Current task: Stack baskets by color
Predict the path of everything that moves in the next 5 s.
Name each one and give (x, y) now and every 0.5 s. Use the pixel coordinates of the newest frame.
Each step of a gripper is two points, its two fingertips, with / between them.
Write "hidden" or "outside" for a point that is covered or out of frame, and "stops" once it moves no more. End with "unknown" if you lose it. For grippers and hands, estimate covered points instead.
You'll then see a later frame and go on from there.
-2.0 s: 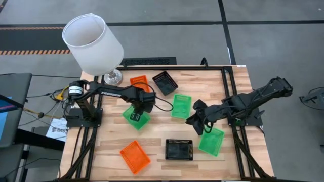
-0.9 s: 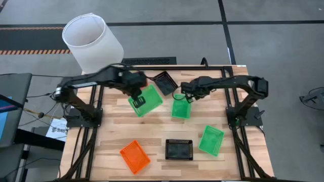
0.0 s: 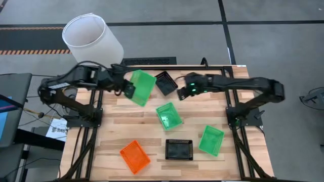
green plastic basket: (140, 88) (155, 97) (168, 107) (168, 114) stops
robot's left gripper: (132, 83)/(132, 83) (148, 99)/(148, 99) (162, 112)/(162, 112) (162, 115)/(162, 115) (161, 117)/(161, 117) (160, 116)/(160, 116) (160, 116)/(160, 116) (159, 117)/(162, 115) (157, 117)/(161, 116) (150, 118)/(154, 120) (139, 128)/(142, 133)
robot's right gripper: (178, 93)/(180, 92) (199, 91)/(201, 90) (201, 94)/(203, 92) (201, 96)/(203, 94) (201, 98)/(203, 96) (201, 98)/(203, 96) (201, 98)/(203, 96) (201, 98)/(203, 96) (201, 99)/(203, 97) (206, 116)/(208, 114) (215, 136)/(218, 133)

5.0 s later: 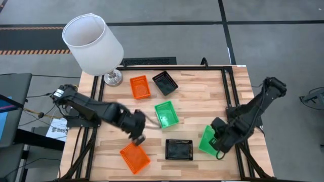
orange plastic basket: (135, 157) (135, 157) (137, 155) (140, 153) (142, 151) (142, 121) (137, 89) (138, 81) (139, 82) (140, 85) (141, 86)
robot's left gripper: (139, 128)/(142, 133) (142, 139)/(139, 147) (144, 144)/(140, 151) (142, 146)/(140, 149) (141, 142)/(141, 142) (136, 114)/(136, 114) (131, 96)/(131, 96) (132, 86)/(132, 86) (132, 89)/(132, 89) (133, 90)/(134, 90) (133, 91)/(139, 90)

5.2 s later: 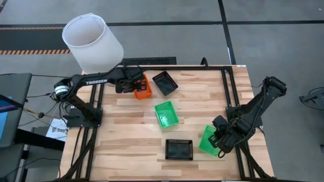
green plastic basket: (211, 141) (211, 141) (210, 138) (204, 127) (197, 117) (198, 117) (198, 117) (197, 117) (194, 115) (190, 108) (179, 101)
robot's left gripper: (133, 90)/(139, 90) (144, 86)/(150, 88) (151, 89)/(156, 91) (152, 87)/(157, 91) (171, 94)/(174, 98) (184, 98)/(186, 104) (188, 102)/(190, 107) (186, 106)/(188, 111) (186, 108)/(186, 108) (187, 99)/(187, 99) (168, 87)/(168, 87)
robot's right gripper: (215, 135)/(218, 132) (218, 139)/(222, 138) (206, 128)/(209, 127) (186, 108)/(189, 107) (193, 117)/(195, 117) (200, 134)/(203, 134) (201, 141)/(203, 141) stops

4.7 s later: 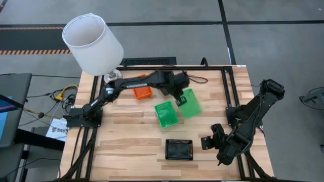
green plastic basket: (189, 104) (172, 99) (167, 107) (164, 112) (163, 115) stops
black plastic basket: (179, 150) (179, 150) (179, 150) (179, 150) (179, 150) (179, 150) (179, 150) (179, 150) (179, 150) (181, 150) (186, 156)
robot's left gripper: (182, 94)/(182, 94) (165, 89)/(165, 89) (159, 97)/(159, 97) (157, 102)/(157, 102) (158, 104)/(159, 105) (159, 97)/(161, 103) (175, 119)/(175, 125) (176, 132)/(176, 138) (175, 139)/(175, 145) (175, 139)/(175, 144) (183, 134)/(183, 139)

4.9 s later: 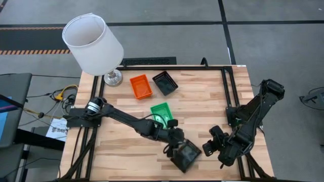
black plastic basket: (186, 156) (188, 159) (189, 160) (182, 154) (176, 139) (172, 85) (171, 75) (169, 78) (167, 81) (166, 83) (164, 83)
robot's left gripper: (183, 137)/(183, 142) (182, 146)/(183, 151) (181, 154)/(182, 158) (182, 153)/(182, 153) (171, 132)/(171, 132) (163, 85)/(163, 85) (168, 72)/(168, 72) (165, 82)/(165, 82) (162, 84)/(162, 84) (160, 86)/(160, 86) (158, 87)/(158, 87)
robot's right gripper: (204, 147)/(207, 145) (204, 147)/(207, 145) (204, 147)/(206, 146) (206, 149)/(209, 148) (211, 150)/(213, 149) (210, 148)/(212, 147) stops

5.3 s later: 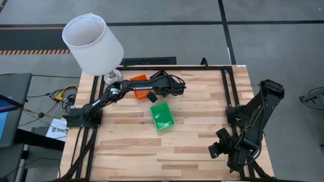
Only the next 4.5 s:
robot's left gripper: (159, 87)/(159, 87) (159, 87)/(159, 87) (158, 87)/(159, 86) (159, 88)/(161, 85) (162, 74)/(166, 73) (160, 65)/(163, 67) (135, 72)/(136, 75) (113, 79)/(113, 83) (117, 98)/(117, 100) (124, 105)/(124, 107)
robot's right gripper: (210, 147)/(212, 146) (210, 148)/(212, 146) (210, 148)/(212, 146) (210, 147)/(212, 146) (208, 143)/(211, 142) (198, 113)/(199, 111) (214, 93)/(214, 89) (225, 91)/(224, 89) (214, 102)/(213, 99) (207, 113)/(206, 110)

